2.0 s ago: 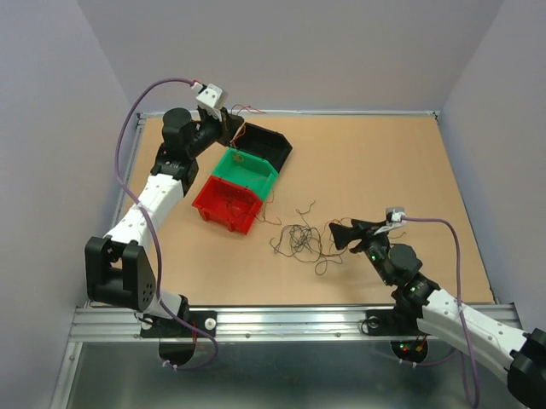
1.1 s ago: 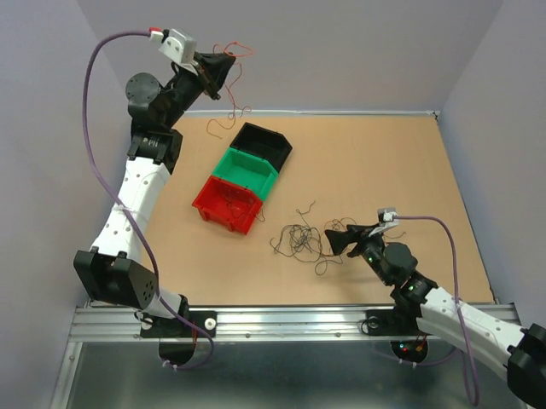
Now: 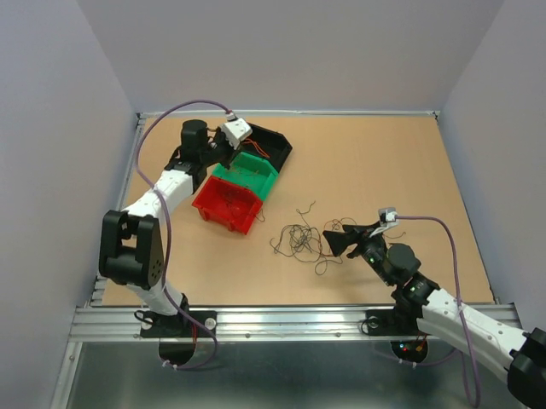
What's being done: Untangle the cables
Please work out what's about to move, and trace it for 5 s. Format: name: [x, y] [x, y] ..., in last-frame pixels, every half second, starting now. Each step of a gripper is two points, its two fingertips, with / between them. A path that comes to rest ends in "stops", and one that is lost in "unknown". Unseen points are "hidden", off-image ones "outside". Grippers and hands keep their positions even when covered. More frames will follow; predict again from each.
red bin: [227, 204] [227, 211] [207, 143] [228, 132] [236, 127] [227, 137] [219, 160] [234, 178] [241, 181] stops
green bin: [246, 174] [242, 181] [229, 168] [236, 159] [238, 156] [233, 165] [241, 176] [271, 172] [275, 169] stops
black bin: [262, 147] [257, 152] [257, 187] [244, 189] [239, 190] [241, 198] [265, 196] [308, 168] [309, 158] stops
tangle of dark cables: [305, 243] [305, 243] [305, 243] [305, 243] [306, 243] [307, 244] [312, 242] [322, 239] stops
thin orange cable: [251, 163] [250, 176] hidden [240, 154] [240, 154] [235, 162] [242, 174] [274, 174] [277, 170] stops
thin dark brown cable: [244, 207] [241, 211] hidden hidden hidden hidden hidden [229, 199] [239, 204] [239, 204] [234, 200]
thin black cable: [305, 220] [305, 220] [305, 220] [305, 220] [306, 223] [307, 227] [312, 227] [321, 228] stops
robot's left gripper: [243, 148]/[243, 148] [232, 173]/[234, 179] [220, 125]/[237, 152] [207, 137]/[232, 154] [197, 151]/[217, 160] [195, 146]/[216, 155] [196, 144]/[216, 153] [195, 143]/[216, 152] [199, 150]/[219, 160] stops
robot's right gripper: [323, 231]/[341, 226] [323, 232]/[340, 226] [322, 233]/[339, 227] [316, 241]/[333, 236] [264, 198]/[283, 192] [256, 192]/[269, 188] [269, 202]/[287, 186] [298, 163]/[324, 156] [266, 215]/[285, 203] [239, 230]/[262, 222] [231, 213]/[233, 213]

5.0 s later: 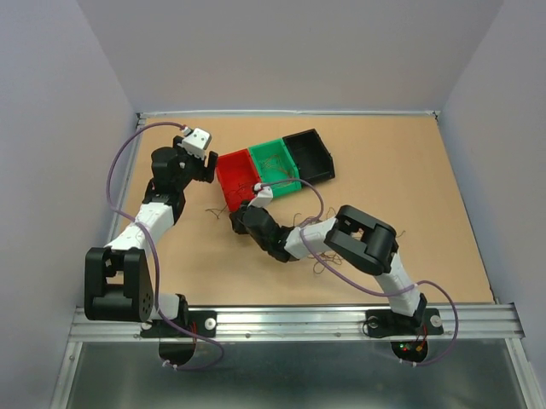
thin dark brown cable: [234, 200] [238, 204] [238, 204] [239, 204] [241, 203] [242, 184] stops
robot's left gripper: [196, 151]/[217, 160] [197, 151]/[218, 161] [198, 177]/[218, 195] [220, 206]/[232, 228] [225, 213]/[231, 222] [228, 193]/[228, 193] [239, 184]/[239, 184] [237, 182]/[244, 189] [230, 160]/[243, 172] [217, 143]/[233, 153] [229, 144]/[242, 152]
robot's right gripper: [231, 213]/[233, 213] [235, 185]/[236, 185] [251, 202]/[269, 197] [289, 212]/[313, 209] [310, 216]/[333, 213] [314, 219]/[336, 216] [316, 222]/[337, 220] stops

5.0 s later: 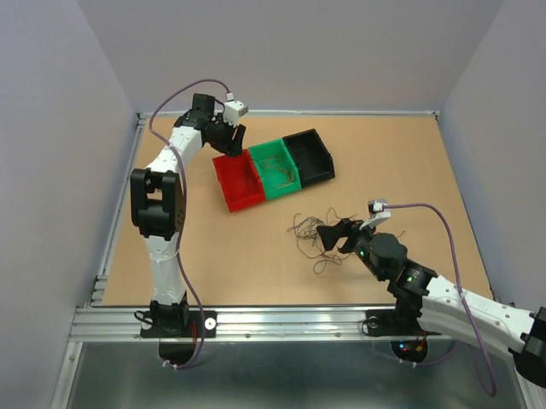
red bin: [239, 181] [245, 178] [246, 177] [246, 177] [246, 176] [246, 176] [246, 177] [249, 180] [250, 180] [252, 180] [260, 186]
green bin: [275, 169] [276, 160] stops
black bin: [309, 158] [305, 143] [304, 140] [303, 140] [303, 139] [303, 139] [303, 139] [302, 137] [302, 137] [301, 136] [297, 135]
thin orange cable: [277, 170] [279, 161] stops
thin dark brown cable: [242, 183] [248, 179] [249, 178] [249, 178] [249, 177] [249, 177] [250, 178] [252, 180] [253, 180] [254, 180] [262, 186]
robot's left gripper: [230, 147]/[242, 154] [231, 155]/[236, 157] [226, 154]/[235, 158] [223, 156]/[231, 159] [225, 153]/[229, 155] [225, 154]/[226, 154] [224, 154]/[224, 154] [226, 159]/[226, 159] [221, 143]/[230, 148] [219, 162]/[229, 166] [231, 178]/[234, 180]
robot's right gripper: [318, 226]/[339, 223] [318, 225]/[339, 223] [318, 226]/[338, 223] [318, 226]/[338, 223] [319, 227]/[339, 225] [320, 228]/[339, 225] [321, 227]/[340, 224] [321, 228]/[340, 225] [322, 228]/[341, 225] [321, 231]/[341, 227] [302, 232]/[323, 228]

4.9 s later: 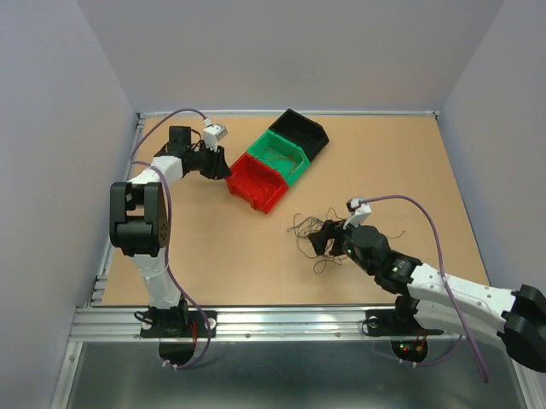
red bin: [257, 183] [272, 197] [274, 200] [273, 199] [265, 210] [248, 202] [232, 193] stops
green bin: [279, 157] [279, 166] [279, 167] [279, 167] [291, 186] [273, 178] [253, 164] stops
black bin: [299, 134] [286, 138] [285, 139] [285, 139] [316, 165] [297, 156] [270, 139] stops
tangle of dark cables: [322, 239] [322, 239] [322, 239] [322, 239] [321, 240] [314, 244] [308, 247] stops
thin orange cable: [281, 158] [281, 166] [281, 167] [281, 167] [293, 186] [275, 178] [254, 164] hidden [254, 164] stops
thin orange cable: [352, 238] [352, 238] [352, 238] [352, 238] [352, 238] [339, 238] [327, 238] stops
thin dark brown cable: [258, 183] [273, 197] [274, 199] [274, 199] [268, 209] [250, 202] [235, 192] [235, 192] hidden hidden hidden
robot's left gripper: [229, 172]/[232, 174] [248, 196]/[254, 203] [244, 192]/[244, 192] [242, 182]/[252, 195] [245, 186]/[248, 188] [218, 179]/[221, 181] [200, 156]/[217, 166] [280, 169]/[291, 188] [299, 212]/[306, 229] [300, 226]/[305, 240] [302, 235]/[302, 235]
robot's right gripper: [308, 234]/[329, 230] [294, 234]/[314, 229] [294, 231]/[314, 226] [312, 225]/[332, 224] [322, 230]/[323, 230] [308, 233]/[308, 233] [297, 238]/[305, 234] [305, 235]/[323, 231] [331, 201]/[359, 207] [347, 197]/[374, 206] [339, 201]/[366, 206]

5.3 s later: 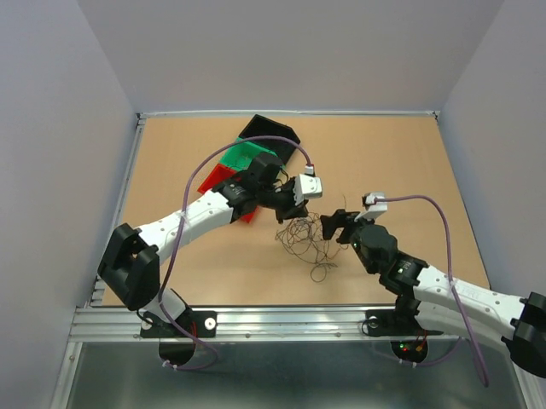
tangle of dark cables: [307, 239] [306, 240] [305, 240] [302, 237] [299, 237] [296, 238] [292, 244] stops
thin orange cable: [319, 230] [316, 198] [291, 154] [233, 101] [251, 116] [282, 145] [305, 153] [295, 140] [269, 128] [255, 138] [256, 137]
robot's left gripper: [308, 215]/[308, 215] [321, 184]/[321, 184] [281, 101]/[281, 101] [208, 40]/[208, 40] [227, 54]/[227, 54] [277, 102]/[277, 102] [287, 104]/[287, 104] [283, 90]/[283, 90] [243, 92]/[243, 92] [244, 127]/[244, 127] [237, 120]/[237, 120]
robot's right gripper: [321, 215]/[344, 214] [304, 223]/[323, 217] [320, 221]/[326, 221] [334, 214]/[334, 214] [319, 218]/[323, 217] [300, 234]/[318, 216] [289, 253]/[302, 233] [295, 237]/[308, 224] [315, 224]/[330, 215] stops

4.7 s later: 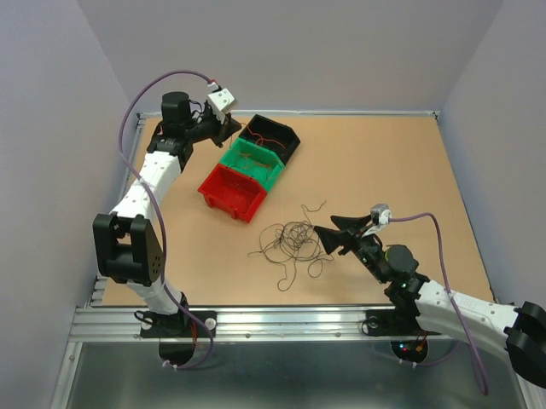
red bin: [232, 193] [232, 193] [232, 193] [232, 193] [232, 192] [231, 188] [228, 182] stops
black bin: [270, 139] [270, 139] [270, 139] [270, 139] [270, 139] [277, 139] [281, 138] stops
thin orange cable: [257, 141] [255, 135] [249, 135] [246, 146] [251, 160] [258, 163] stops
thin black cable: [310, 219] [310, 219] [310, 219] [310, 219] [310, 219] [310, 219] [310, 219] [307, 225] [303, 218] [297, 205] [305, 136]
robot's left gripper: [242, 126]/[242, 126] [231, 109]/[231, 109] [230, 102]/[230, 102] [232, 115]/[232, 115] [238, 136]/[238, 136] [260, 166]/[261, 169] [245, 119]/[259, 146] [238, 132]/[261, 154] [236, 146]/[260, 166] [235, 147]/[259, 168] [245, 154]/[265, 179]
robot's right gripper: [315, 225]/[330, 216] [314, 226]/[329, 217] [313, 227]/[328, 218] [312, 228]/[328, 219] [312, 228]/[327, 219] [312, 229]/[327, 220] [305, 227]/[322, 223] [297, 217]/[302, 216] [300, 204]/[300, 204] [297, 199]/[297, 199] [315, 101]/[315, 101]

